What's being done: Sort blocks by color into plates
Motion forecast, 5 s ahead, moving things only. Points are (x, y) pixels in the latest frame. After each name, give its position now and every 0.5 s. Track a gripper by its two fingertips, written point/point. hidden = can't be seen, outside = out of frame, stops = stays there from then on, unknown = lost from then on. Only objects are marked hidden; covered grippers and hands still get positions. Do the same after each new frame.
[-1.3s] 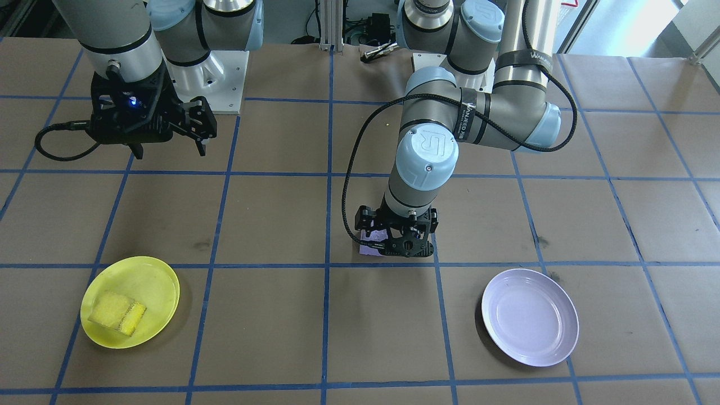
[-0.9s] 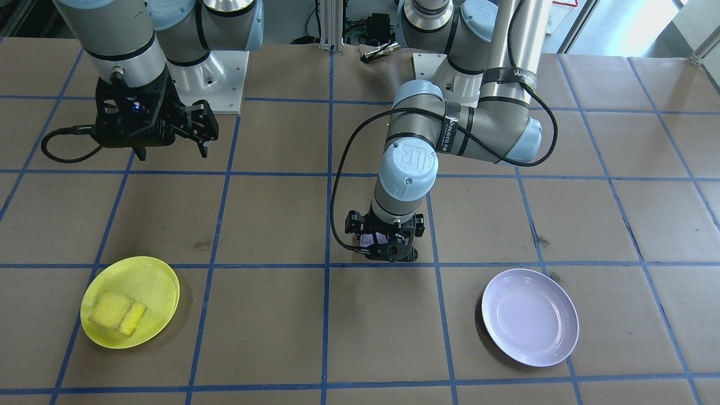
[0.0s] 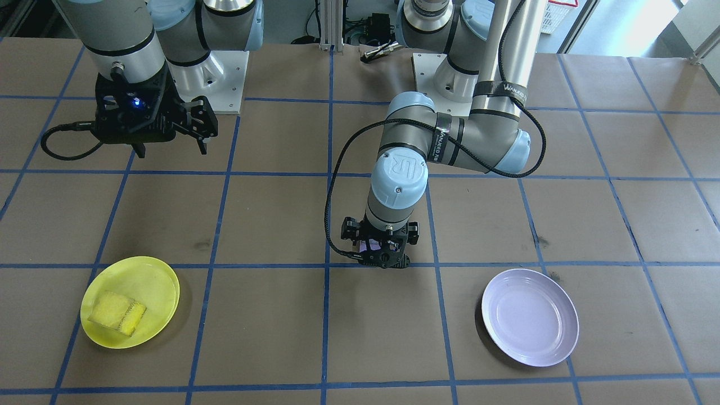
purple block: (377, 240) (377, 238) (396, 239) (431, 243) (468, 254) (510, 280) (534, 301) (531, 313) (526, 315) stops
robot's left gripper: (396, 245)/(356, 242) (388, 237)/(366, 235) (377, 241)/(375, 240) (404, 240)/(401, 240) (487, 247)/(484, 247) (538, 278)/(535, 278) (537, 302)/(532, 302) (550, 312)/(513, 310) (554, 314)/(511, 312) (571, 300)/(527, 300) (573, 267)/(522, 265)

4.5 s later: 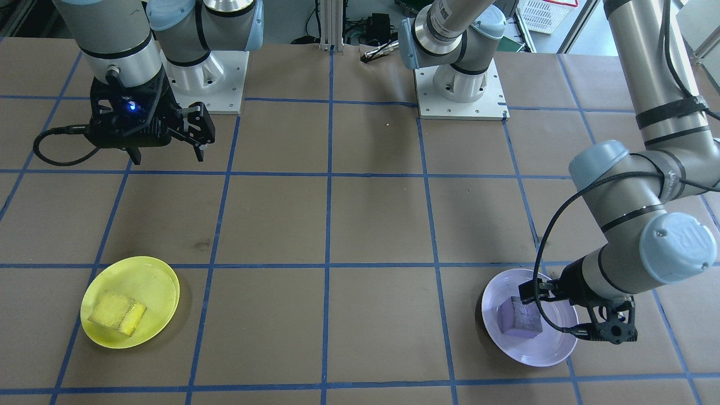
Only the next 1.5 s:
robot's left gripper: (572, 299)/(528, 299) (571, 264)/(521, 262) (553, 178)/(495, 178) (553, 147)/(494, 147)

